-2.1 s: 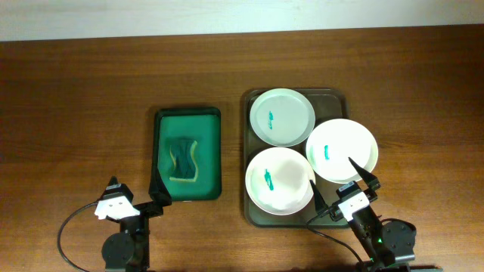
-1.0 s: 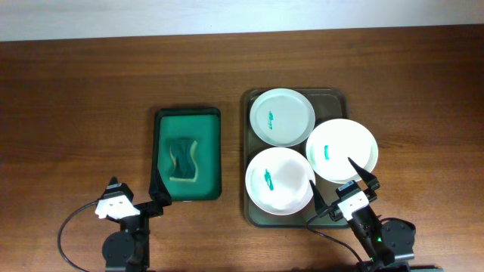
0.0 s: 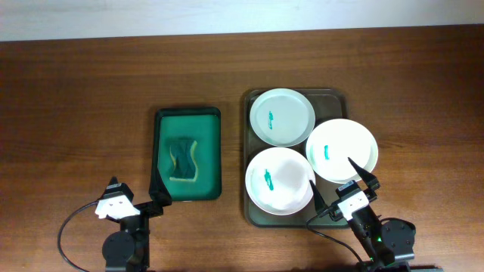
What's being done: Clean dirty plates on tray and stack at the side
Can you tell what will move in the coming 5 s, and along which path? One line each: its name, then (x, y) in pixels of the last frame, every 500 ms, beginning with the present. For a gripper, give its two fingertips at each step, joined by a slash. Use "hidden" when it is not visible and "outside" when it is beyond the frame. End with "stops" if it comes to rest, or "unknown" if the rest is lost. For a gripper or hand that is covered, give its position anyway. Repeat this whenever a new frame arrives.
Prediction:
robot's left gripper: (116, 177)/(154, 168) (117, 177)/(154, 168) (117, 177)/(154, 168) (117, 177)/(154, 168) (117, 177)/(154, 168) (117, 177)/(154, 168) (116, 177)/(154, 168) (110, 169)/(153, 164) (137, 157)/(178, 153) (150, 160)/(175, 158) (153, 159)/(179, 157)
robot's right gripper: (313, 180)/(348, 159) (313, 180)/(348, 159) (313, 180)/(348, 159) (313, 180)/(348, 159) (313, 180)/(348, 159) (313, 180)/(348, 159) (311, 181)/(346, 159) (327, 168)/(368, 148) (308, 148)/(340, 141) (314, 159)/(349, 162) (313, 173)/(319, 173)

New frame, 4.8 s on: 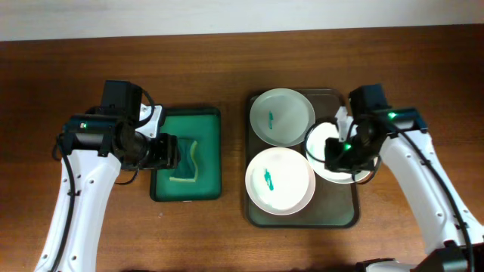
green and yellow sponge: (183, 159) (183, 159) (183, 159) (183, 159) (183, 159) (183, 159) (183, 159) (183, 160) (182, 155) (181, 147) (181, 147)
robot's left gripper: (153, 159)/(180, 157) (154, 158)/(179, 157) (154, 159)/(179, 157) (156, 160)/(178, 159) (183, 161)/(199, 164) (175, 159)/(192, 160) (178, 164)/(192, 164) (180, 165)/(191, 165) (181, 150)/(181, 150) stops
robot's right gripper: (325, 167)/(330, 168) (313, 177)/(316, 177) (312, 176)/(315, 176) (313, 178)/(314, 178) (314, 178)/(314, 178) stops

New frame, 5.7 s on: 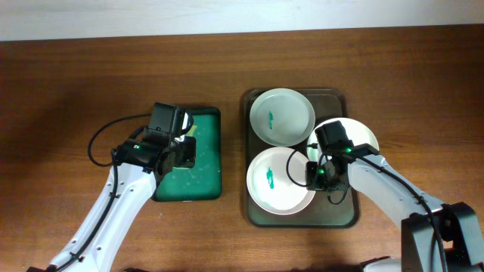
green and yellow sponge: (182, 147) (184, 147) (186, 147) (188, 149) (191, 145) (188, 151) (191, 153) (193, 157) (193, 157) (192, 139) (194, 132)
robot's left gripper: (180, 148)/(180, 148) (183, 145)/(183, 145) (185, 149)/(185, 149) (187, 150)/(187, 150) (191, 145)/(191, 145) (185, 156)/(185, 156) (193, 151)/(193, 151) (195, 158)/(195, 158) (196, 156)/(196, 156) (191, 142)/(191, 142) (192, 133)/(192, 133)

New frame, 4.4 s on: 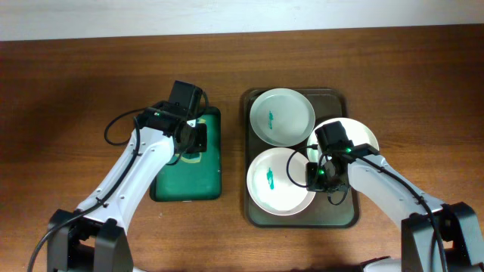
green and yellow sponge: (192, 141) (193, 134) (202, 125) (257, 167) (269, 175) (272, 175) (279, 176) (268, 171) (281, 178) (278, 155) (186, 139)
robot's left gripper: (191, 142)/(191, 142) (192, 133)/(192, 133) (200, 122)/(200, 122) (270, 172)/(270, 172) (271, 174)/(271, 174) (271, 176)/(271, 176) (285, 180)/(285, 180) (268, 171)/(268, 171) (284, 180)/(284, 180) (281, 159)/(281, 159) (185, 140)/(185, 140)

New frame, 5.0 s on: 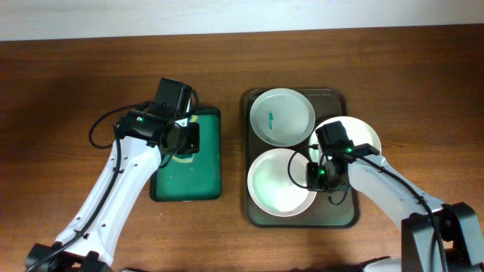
green and yellow sponge: (186, 139) (184, 151) (172, 155) (168, 153) (169, 153) (174, 151) (176, 150) (176, 150) (159, 155) stops
pinkish white plate: (282, 183) (282, 183) (282, 183) (282, 183) (282, 182) (285, 169) (296, 159) (273, 135) (231, 124) (200, 116) (189, 88)
robot's left gripper: (185, 140)/(185, 140) (184, 151)/(184, 151) (171, 155)/(171, 155) (168, 156)/(168, 156) (170, 155)/(170, 155) (173, 152)/(173, 152) (178, 151)/(178, 151) (178, 151)/(178, 151) (158, 157)/(158, 157) stops
robot's right gripper: (315, 184)/(315, 184) (312, 184)/(318, 184) (312, 184)/(318, 184) (315, 183)/(315, 183) (316, 183)/(316, 183) (320, 167)/(320, 167) (332, 160)/(332, 160) (314, 134)/(314, 134) (264, 123)/(264, 123) (233, 105)/(233, 105) (217, 85)/(217, 85)

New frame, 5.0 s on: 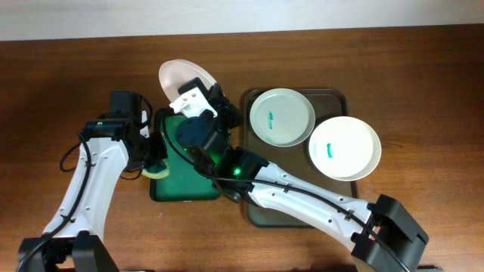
green and yellow sponge: (156, 156) (156, 155) (156, 154) (156, 152) (157, 148) (164, 147) stops
pinkish white plate: (189, 88) (209, 114) (342, 123) (420, 130) (412, 134) stops
cream white plate: (345, 148) (345, 148) (345, 148) (345, 148) (345, 148) (345, 148) (345, 148) (345, 148) (343, 147) (338, 145) (332, 144)
pale grey-green plate: (282, 117) (282, 117) (282, 117) (282, 117) (282, 117) (282, 117) (282, 117) (282, 117) (281, 116) (276, 115) (270, 115)
dark grey serving tray: (300, 158) (300, 158) (300, 158) (300, 158) (300, 158) (300, 158) (300, 158) (300, 158) (299, 156) (293, 155) (288, 155)
robot's left gripper: (156, 159)/(156, 159) (156, 157)/(156, 157) (156, 157)/(156, 157) (156, 155)/(156, 155) (157, 151)/(157, 151) (167, 148)/(167, 148) stops
robot's right gripper: (217, 85)/(217, 85) (242, 100)/(242, 100) (450, 122)/(450, 122) (438, 149)/(447, 159) (314, 126)/(332, 126) (241, 146)/(256, 144) (242, 153)/(254, 152) (243, 153)/(253, 152) (244, 149)/(244, 149) (235, 151)/(240, 151) (231, 152)/(234, 152)

